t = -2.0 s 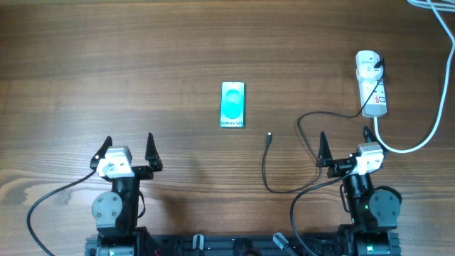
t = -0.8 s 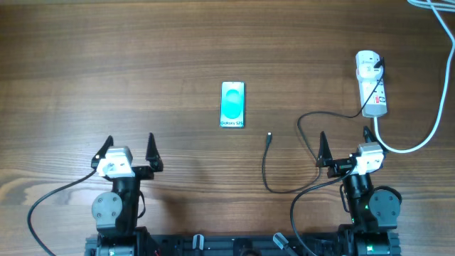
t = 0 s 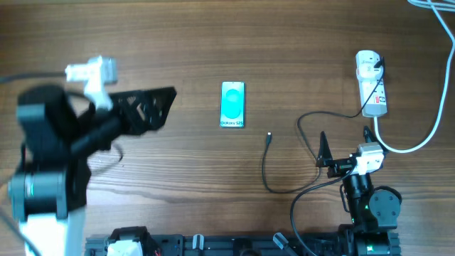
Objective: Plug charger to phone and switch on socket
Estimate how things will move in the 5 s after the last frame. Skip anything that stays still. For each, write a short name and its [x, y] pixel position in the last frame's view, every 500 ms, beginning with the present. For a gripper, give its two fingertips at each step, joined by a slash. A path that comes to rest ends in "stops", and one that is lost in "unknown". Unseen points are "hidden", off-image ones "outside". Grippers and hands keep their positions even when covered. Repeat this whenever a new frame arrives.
robot's left gripper: [141, 93]/[172, 92] [205, 101]/[242, 98] [216, 107]/[247, 104] stops

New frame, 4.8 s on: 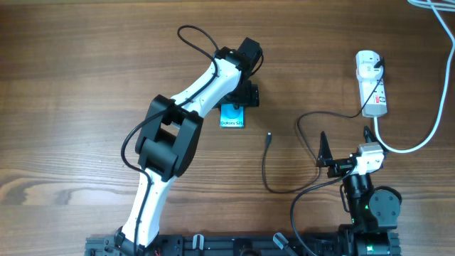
phone with turquoise screen: [232, 105] [232, 105] [232, 105] [232, 105] [233, 105] [231, 110] [244, 109] [236, 81] [229, 76] [221, 72] [214, 67]
robot's left gripper: [219, 106]/[250, 105] [219, 105]/[250, 105] [219, 106]/[249, 105] [222, 106]/[246, 105] [223, 106]/[245, 105] [217, 112]/[239, 111] [239, 115]/[258, 103] [233, 89]/[240, 67] [217, 73]/[217, 49] stops

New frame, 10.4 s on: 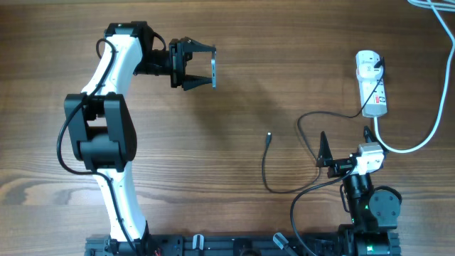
robot's right gripper: [323, 133]/[363, 128] [323, 133]/[363, 128] [323, 133]/[363, 128] [323, 133]/[363, 128] [323, 133]/[363, 128] [323, 133]/[363, 128] [323, 133]/[363, 128] [327, 129]/[330, 133] [329, 103]/[353, 106] [277, 108]/[309, 113] [299, 86]/[343, 90]

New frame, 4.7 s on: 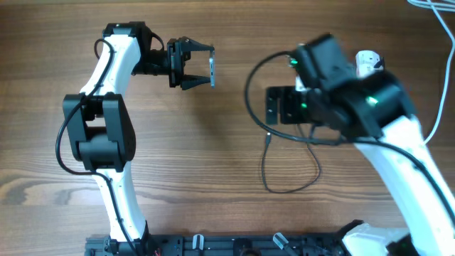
robot's left gripper: [213, 76]/[212, 49] [213, 76]/[212, 49] [213, 76]/[212, 49] [213, 76]/[212, 49] [213, 76]/[212, 49] [212, 75]/[211, 49] [212, 75]/[211, 49] [212, 75]/[211, 49] [219, 78]/[219, 52] [220, 80]/[222, 55] [220, 80]/[222, 55]
robot's right gripper: [269, 105]/[312, 104] [334, 78]/[376, 89] [338, 81]/[378, 93] [376, 87]/[418, 110] [363, 111]/[402, 135] [354, 103]/[392, 123] [319, 97]/[351, 110] [270, 109]/[307, 112] [229, 86]/[268, 84] [205, 82]/[243, 81] [205, 76]/[236, 77]

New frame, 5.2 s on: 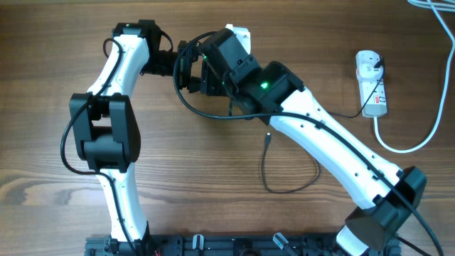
robot's left gripper: [220, 80]/[222, 55] [220, 80]/[222, 55] [220, 80]/[222, 55] [220, 81]/[222, 55] [221, 84]/[223, 48] [224, 79]/[225, 50] [224, 75]/[225, 54] [224, 71]/[225, 58] [224, 71]/[225, 57] [222, 68]/[222, 57] [222, 64]/[222, 60]
robot's right gripper: [208, 72]/[234, 73] [213, 77]/[225, 77] [216, 77]/[223, 77] [222, 78]/[223, 78] [229, 73]/[230, 74] [225, 73]/[225, 75] [224, 61]/[224, 62] [225, 64]/[226, 66] [222, 63]/[222, 65] stops

